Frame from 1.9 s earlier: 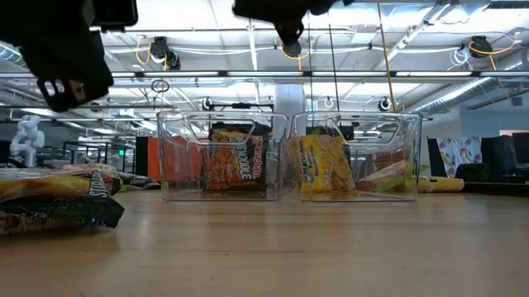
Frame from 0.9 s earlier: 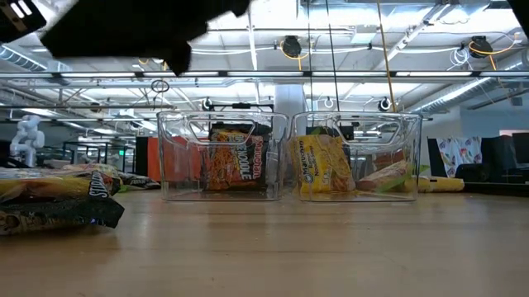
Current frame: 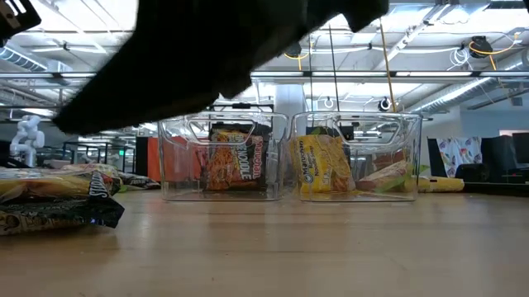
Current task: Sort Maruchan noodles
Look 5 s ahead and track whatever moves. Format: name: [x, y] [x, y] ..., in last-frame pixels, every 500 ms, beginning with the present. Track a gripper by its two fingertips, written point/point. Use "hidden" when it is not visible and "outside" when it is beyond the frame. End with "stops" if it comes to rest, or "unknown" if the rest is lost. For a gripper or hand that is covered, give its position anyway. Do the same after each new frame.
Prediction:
black noodle packet with white back label: [33, 202] [33, 202] [33, 202] [30, 201] [21, 200] [21, 198] [25, 150] [60, 111] [131, 54] [187, 49] [218, 101]
robot's right gripper: [70, 109]/[85, 115] [118, 177]/[130, 175] [95, 146]/[111, 153] [91, 194]/[108, 198] [90, 209]/[108, 205] [102, 203]/[105, 203] [88, 102]/[88, 103] [110, 11]/[110, 11] outside outside [224, 55]/[224, 55]

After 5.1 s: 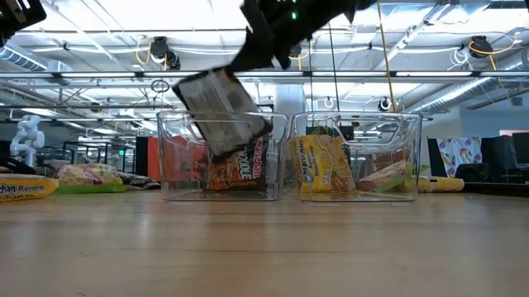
black noodle packet with white back label: [222, 115] [225, 138] [230, 152] [234, 158] stops
robot's right gripper: [228, 69]/[228, 69] [237, 100]/[237, 100] [242, 115]/[242, 115] [251, 128]/[251, 128] [255, 133]/[255, 133] [254, 131]/[258, 134] [263, 83]/[267, 86] [348, 95]/[353, 96] [387, 116]/[394, 116] [419, 139]/[427, 139] [427, 171]/[433, 170]

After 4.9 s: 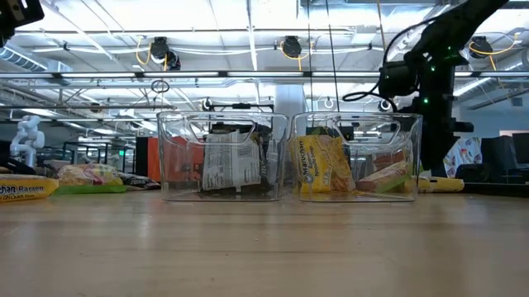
robot's right gripper: [427, 170]/[433, 169] [412, 166]/[417, 165] [411, 166]/[417, 166] [428, 182]/[434, 181] [419, 189]/[425, 189] [416, 166]/[419, 166] [408, 162]/[415, 164] [409, 166]/[418, 169] [412, 168]/[421, 171] [411, 177]/[420, 179] [408, 180]/[415, 182]

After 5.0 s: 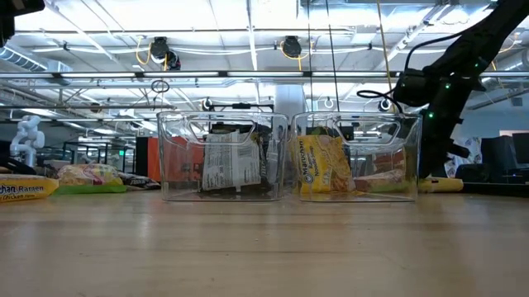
green and red Maruchan packet: [385, 181] [385, 182] [387, 173] [390, 151] [393, 128] [382, 95] [340, 86] [302, 98] [288, 118] [305, 139] [307, 146]
robot's right gripper: [408, 180]/[415, 182] [408, 179]/[408, 179] [413, 156]/[413, 156] [419, 137]/[419, 137] [408, 107]/[408, 107] [389, 61]/[389, 61] [347, 52]/[347, 52] [304, 64]/[304, 64] [291, 87]/[291, 87] [304, 104]/[304, 104] [306, 123]/[306, 123]

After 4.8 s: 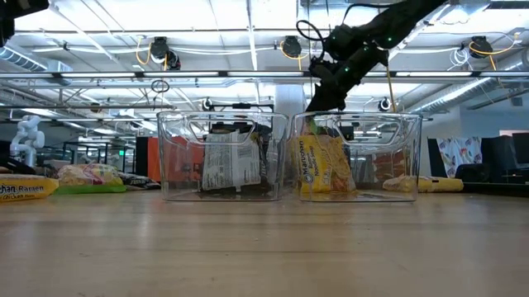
green and red Maruchan packet: [307, 144] [307, 151] [308, 157] [311, 158] [312, 144] [314, 140] [314, 141] [311, 147] [309, 155] stops
robot's left gripper: outside outside outside outside outside outside outside outside outside outside [163, 22]/[164, 21]
robot's right gripper: [304, 117]/[304, 117] [303, 121]/[303, 121] [303, 127]/[303, 127] [313, 135]/[313, 135] [313, 110]/[313, 110] [317, 105]/[317, 105] [318, 107]/[318, 107] [311, 117]/[311, 117] [311, 127]/[311, 127] stops

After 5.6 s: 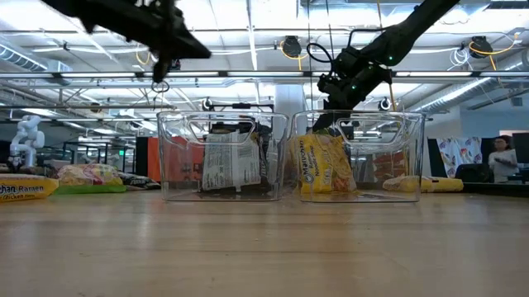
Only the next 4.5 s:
green and red Maruchan packet: [308, 158] [308, 158] [308, 158] [308, 158] [308, 158] [310, 154] [311, 147] [312, 147] [314, 151] [315, 158]
robot's left gripper: [215, 57]/[215, 56] [279, 79]/[279, 79] [282, 124]/[283, 123] [280, 135]/[280, 135] [287, 141]/[287, 141] [290, 144]/[290, 144] [295, 134]/[295, 134] [301, 151]/[301, 150] stops
robot's right gripper: [313, 130]/[313, 130] [313, 130]/[313, 130] [312, 129]/[312, 129] [312, 128]/[312, 128] [312, 128]/[312, 128] [309, 125]/[309, 125] [307, 114]/[307, 114] [310, 117]/[310, 117] [310, 118]/[310, 118] [312, 121]/[312, 121]

